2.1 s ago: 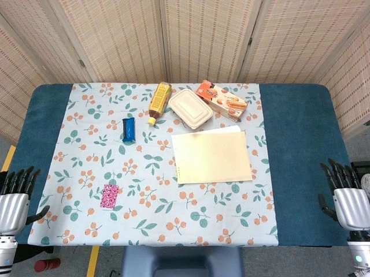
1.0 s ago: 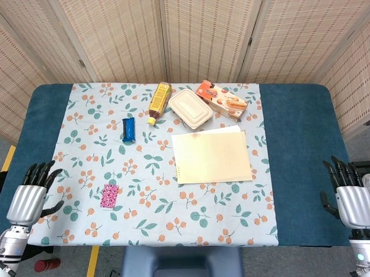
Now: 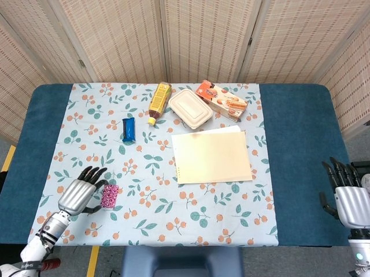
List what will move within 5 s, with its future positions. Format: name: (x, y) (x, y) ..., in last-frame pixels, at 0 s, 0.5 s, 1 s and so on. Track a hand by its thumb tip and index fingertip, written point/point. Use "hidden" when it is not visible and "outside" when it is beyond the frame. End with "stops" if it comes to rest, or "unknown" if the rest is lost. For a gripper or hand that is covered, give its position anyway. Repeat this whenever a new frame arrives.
pink patterned playing cards: (109, 196) (109, 196) (109, 196) (110, 194) (110, 192) (110, 191) (110, 192) (112, 189) (116, 184) (119, 179) (121, 175)
pink patterned playing cards: (109, 196) (109, 196) (109, 196) (110, 195) (110, 192) (110, 191) (110, 192) (112, 189) (116, 184) (119, 179) (121, 175)
left robot hand: (101, 206)/(108, 184) (104, 210)/(113, 183) (107, 204)/(116, 176) (109, 201)/(120, 172) (111, 196)/(121, 167) (110, 194)/(121, 163) (107, 207)/(117, 177) (109, 204)/(119, 174) (112, 196)/(120, 167) (113, 190)/(121, 162) (118, 187)/(125, 159)
right robot hand: (321, 192)/(323, 162) (321, 193)/(322, 162) (321, 193)/(322, 162) (322, 194)/(323, 163) (324, 194)/(325, 164) (324, 193)/(325, 163) (323, 192)/(324, 162) (325, 193)/(327, 163) (327, 194)/(329, 163) (329, 195)/(332, 163) (330, 195)/(333, 164)

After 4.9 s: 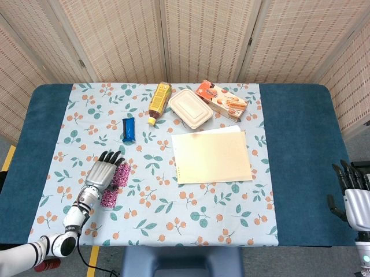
pink patterned playing cards: (121, 175) (121, 174) (121, 174) (121, 174) (120, 174) (116, 174) (114, 174) (112, 174) stops
left robot hand: (118, 187)/(124, 159) (122, 188)/(128, 159) (130, 191)/(131, 167) (134, 189)/(129, 170) (131, 188)/(125, 170) (120, 186)/(113, 168) (125, 190)/(118, 171) (126, 191)/(119, 172) (120, 192)/(113, 173) (123, 196)/(116, 177) (123, 197)/(116, 178)

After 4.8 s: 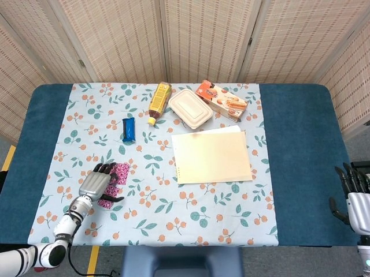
pink patterned playing cards: (108, 197) (108, 197) (108, 197) (108, 197) (108, 197) (108, 197) (108, 197) (108, 197) (107, 197) (105, 195) (102, 182)
left robot hand: (124, 198)/(117, 179) (121, 195)/(114, 176) (114, 194)/(111, 173) (103, 202)/(111, 177) (102, 207)/(111, 182) (102, 208)/(111, 183) (103, 208)/(112, 183) (103, 208)/(112, 183) (102, 208)/(111, 184) (100, 206)/(108, 182) (98, 193)/(103, 168)

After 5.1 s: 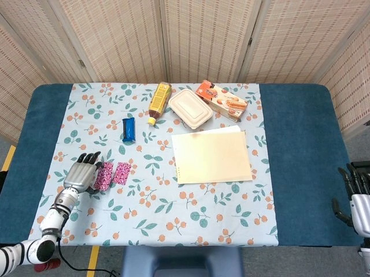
pink patterned playing cards: (105, 173) (106, 172) (111, 172) (107, 172) (105, 173) (117, 173) (119, 173) (121, 174) (119, 174) (107, 172) (104, 172)
pink patterned playing cards: (121, 173) (121, 173) (122, 174) (122, 173) (121, 173) (121, 173) (121, 173) (122, 174) (120, 174) (108, 173) (105, 173)
pink patterned playing cards: (102, 179) (102, 173) (105, 171) (100, 171) (102, 172) (116, 173) (118, 173) (120, 174) (117, 174) (106, 172) (103, 172)
left robot hand: (98, 190)/(102, 164) (100, 185)/(104, 159) (103, 184)/(109, 158) (98, 184)/(104, 158) (99, 185)/(106, 155) (114, 186)/(121, 159) (116, 185)/(121, 159) (117, 186)/(124, 161) (114, 186)/(121, 160) (102, 185)/(109, 158) (98, 185)/(104, 158)

